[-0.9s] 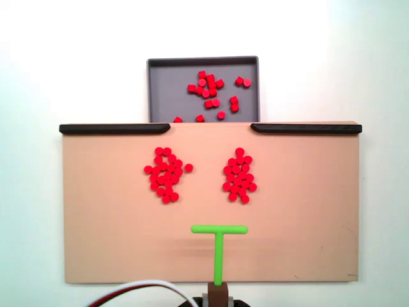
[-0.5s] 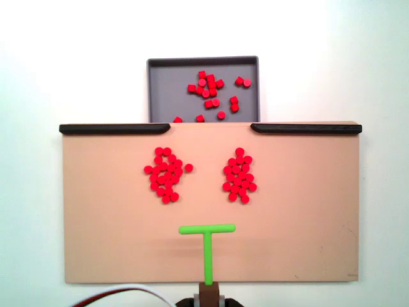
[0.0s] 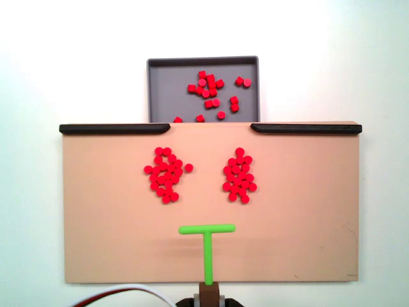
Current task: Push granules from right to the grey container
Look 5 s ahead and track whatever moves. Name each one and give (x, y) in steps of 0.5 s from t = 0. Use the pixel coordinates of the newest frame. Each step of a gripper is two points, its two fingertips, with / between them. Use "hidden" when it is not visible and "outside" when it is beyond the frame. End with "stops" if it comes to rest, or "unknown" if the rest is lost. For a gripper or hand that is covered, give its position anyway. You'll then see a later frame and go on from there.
green T-shaped pusher: (208, 262) (208, 262) (208, 262) (214, 262) (272, 265) (324, 231) (330, 205) (311, 189) (295, 180) (279, 173) (272, 169)
pile of red granules: (239, 177) (239, 177) (239, 177) (239, 177) (239, 177) (239, 177) (239, 177) (239, 177) (236, 177) (231, 176) (226, 174)
gripper: (196, 296)/(222, 297) (196, 296)/(222, 297) (196, 296)/(222, 297) (205, 297)/(232, 296) (281, 299)/(303, 291) (343, 257)/(356, 239) (352, 227)/(361, 205) (332, 210)/(340, 187) (316, 199)/(323, 176) (300, 192)/(305, 168) (290, 189)/(299, 166)

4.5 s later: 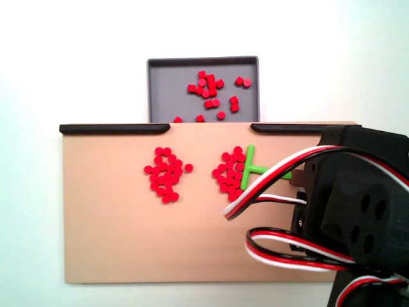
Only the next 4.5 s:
green T-shaped pusher: (279, 173) (272, 169) (265, 164) (254, 148) (241, 126) (229, 141) (221, 213) (213, 284) (212, 284) (208, 285)
pile of red granules: (231, 176) (226, 174) (221, 173) (218, 170) (217, 166) stops
gripper: (300, 192)/(305, 168) (290, 189)/(299, 166) (279, 186)/(293, 164) (262, 173)/(280, 156) (240, 153)/(263, 142) (227, 141)/(252, 134) outside outside outside outside

